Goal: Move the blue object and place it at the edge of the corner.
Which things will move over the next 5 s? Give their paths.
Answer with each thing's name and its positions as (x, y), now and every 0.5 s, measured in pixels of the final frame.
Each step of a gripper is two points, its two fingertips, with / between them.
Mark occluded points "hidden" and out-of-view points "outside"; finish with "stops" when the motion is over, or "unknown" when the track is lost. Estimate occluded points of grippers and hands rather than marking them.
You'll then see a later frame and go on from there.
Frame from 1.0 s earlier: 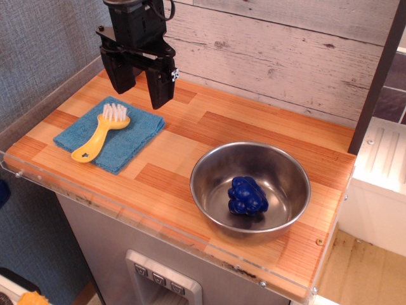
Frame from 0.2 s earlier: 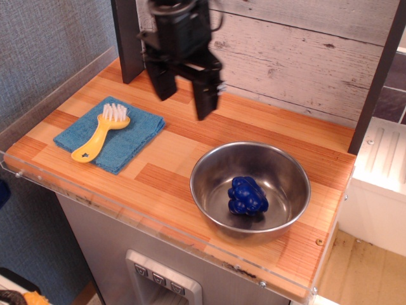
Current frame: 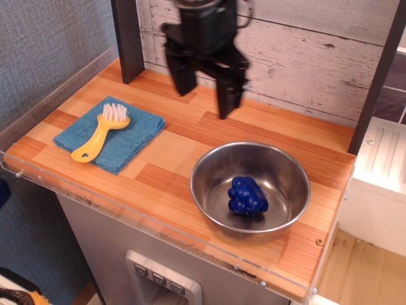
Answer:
blue toy berry cluster: (247, 196) (247, 196) (247, 196) (247, 200) (251, 199) (238, 137) (165, 93) (176, 100) (204, 105) (209, 110) (209, 110)
black robot gripper: (187, 92)/(228, 115) (220, 129)/(259, 157) (233, 177)/(269, 211) (227, 197)/(263, 225) (231, 202)/(263, 227) (221, 143)/(252, 166) (147, 104)/(179, 118) (159, 108)/(188, 122) (187, 112)/(214, 127) (185, 106)/(218, 123) (172, 74)/(211, 91)

